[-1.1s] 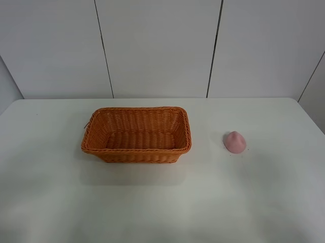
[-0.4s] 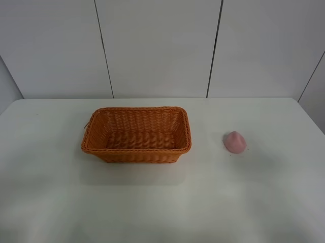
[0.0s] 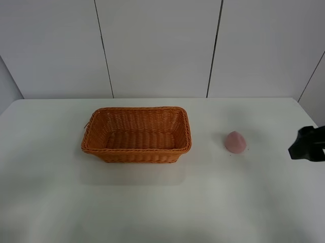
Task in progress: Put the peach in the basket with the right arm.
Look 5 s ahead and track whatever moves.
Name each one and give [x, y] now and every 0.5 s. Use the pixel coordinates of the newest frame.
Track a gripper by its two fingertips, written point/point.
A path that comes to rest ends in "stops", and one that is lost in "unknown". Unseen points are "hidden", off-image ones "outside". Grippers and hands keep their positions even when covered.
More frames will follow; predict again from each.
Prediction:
pink peach: [235, 142] [235, 142] [235, 142] [235, 142] [236, 138] [242, 120] [247, 103] [210, 106] [173, 110] [149, 118] [142, 131]
black robot gripper: [293, 158]/[324, 157] [249, 133]/[282, 130] [226, 128]/[257, 126] [224, 139]/[253, 137] [224, 143]/[251, 141] [234, 125]/[252, 121] [244, 107]/[252, 101] [208, 111]/[215, 104] [172, 114]/[177, 107] [147, 121]/[156, 112] [136, 133]/[158, 121]

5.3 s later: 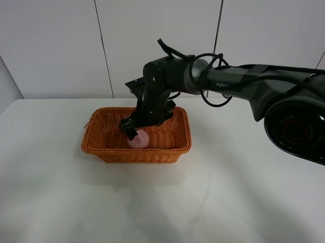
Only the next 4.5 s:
black robot gripper: [131, 140]/[158, 126] [135, 108]/[167, 95] [162, 98]/[193, 89] [224, 88]/[256, 85] [243, 92]/[276, 90] [247, 104]/[281, 102] [268, 137]/[305, 135] [306, 182]/[324, 181] outside outside

